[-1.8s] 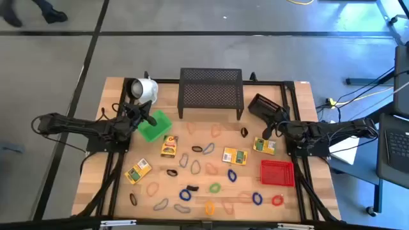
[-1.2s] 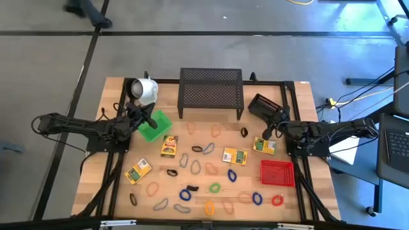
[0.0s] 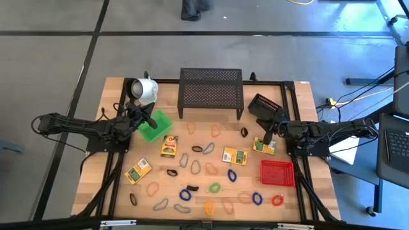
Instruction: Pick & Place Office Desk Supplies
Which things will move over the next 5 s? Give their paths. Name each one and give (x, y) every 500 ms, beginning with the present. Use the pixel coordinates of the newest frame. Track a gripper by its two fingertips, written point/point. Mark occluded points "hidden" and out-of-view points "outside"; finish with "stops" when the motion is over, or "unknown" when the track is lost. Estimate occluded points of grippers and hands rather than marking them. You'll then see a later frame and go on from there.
robot's left gripper: (154, 103)/(154, 103) (158, 106)/(158, 107) (159, 107)/(159, 107) (161, 108)/(164, 112) stops
robot's right gripper: (256, 121)/(257, 119) (256, 120)/(257, 119) (256, 120)/(257, 119) (256, 118)/(256, 116) (258, 113)/(260, 107) (263, 118)/(267, 113) (263, 132)/(268, 127) (256, 139)/(261, 136) (254, 141)/(260, 139) (253, 140)/(259, 138) (254, 144)/(260, 141)

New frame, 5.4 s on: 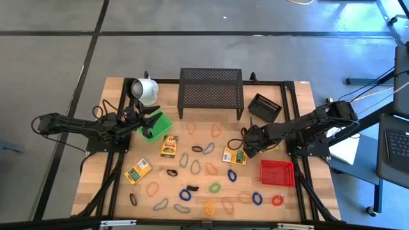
robot's right gripper: (256, 146)/(258, 144) (258, 148)/(258, 147) (253, 147)/(253, 147) (246, 137)/(246, 137) (260, 115)/(260, 115) (271, 98)/(271, 98) (274, 98)/(274, 98) (269, 102)/(269, 102) (267, 104)/(267, 104) (265, 101)/(268, 101) (257, 112)/(261, 109)

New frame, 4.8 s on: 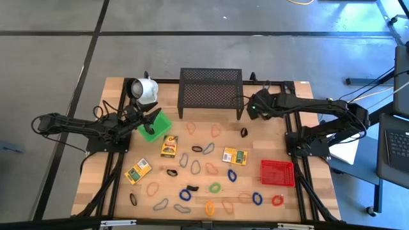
black hair tie: (244, 132) (244, 132) (244, 132) hidden hidden hidden hidden hidden (241, 169) hidden hidden
robot's right gripper: (260, 105)/(264, 103) (248, 126)/(250, 124) (241, 138)/(244, 134) (242, 138)/(244, 133) (241, 139)/(243, 134) (239, 139)/(241, 134) (240, 138)/(240, 138) (233, 143)/(233, 142) (240, 174)/(240, 173) (276, 183)/(276, 183) (282, 178)/(283, 177)

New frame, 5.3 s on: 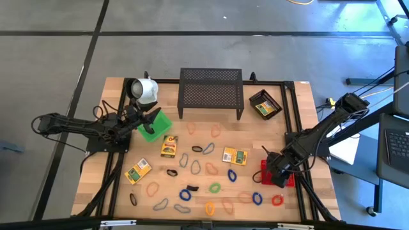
robot's right gripper: (282, 178)/(283, 176) (282, 180)/(284, 176) (280, 182)/(281, 179) (250, 155)/(252, 151) (244, 153)/(249, 148) (248, 157)/(251, 152) (242, 157)/(245, 153) (240, 156)/(244, 151) (240, 156)/(242, 153) (242, 158)/(242, 158) (242, 157)/(242, 157)

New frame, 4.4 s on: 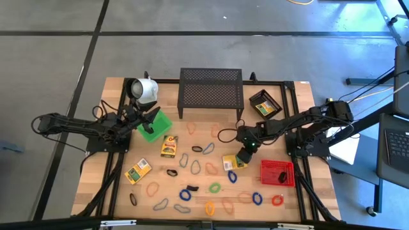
yellow crayon box: (235, 162) (239, 157) (243, 151) (262, 123) (265, 102) (266, 103) hidden hidden hidden hidden (265, 109)
robot's right gripper: (242, 158)/(242, 157) (242, 158)/(242, 158) (250, 146)/(250, 146) (264, 123)/(265, 123) (274, 99)/(274, 99) (273, 98)/(273, 98) (272, 101)/(272, 100) (270, 105)/(271, 104) (269, 106)/(272, 103) (266, 114)/(269, 111) (256, 121)/(259, 119)

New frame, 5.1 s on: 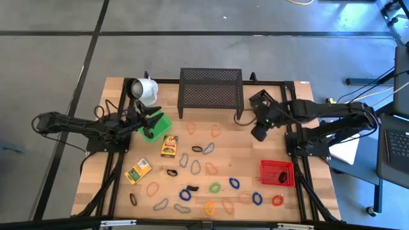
black hair tie: (197, 149) (197, 149) (197, 149) (197, 149) (195, 149) (195, 150) (207, 147) (213, 145) (213, 148) (215, 149) (214, 152)
robot's left gripper: (162, 108)/(164, 113) (178, 112)/(180, 118) (194, 118)/(196, 124) (198, 139)/(198, 145) (196, 150)/(195, 155) (197, 150)/(196, 153) (209, 151)/(209, 151) (217, 147)/(217, 147) (217, 150)/(217, 150) (219, 151)/(219, 151) (218, 156)/(218, 156)
robot's right gripper: (255, 124)/(257, 121) (253, 131)/(254, 127) (253, 133)/(254, 130) (252, 133)/(253, 129) (251, 133)/(251, 129) (250, 133)/(252, 129) (246, 133)/(247, 129) (226, 138)/(226, 133) (219, 143)/(218, 138) (219, 150)/(218, 141) (219, 152)/(218, 142)

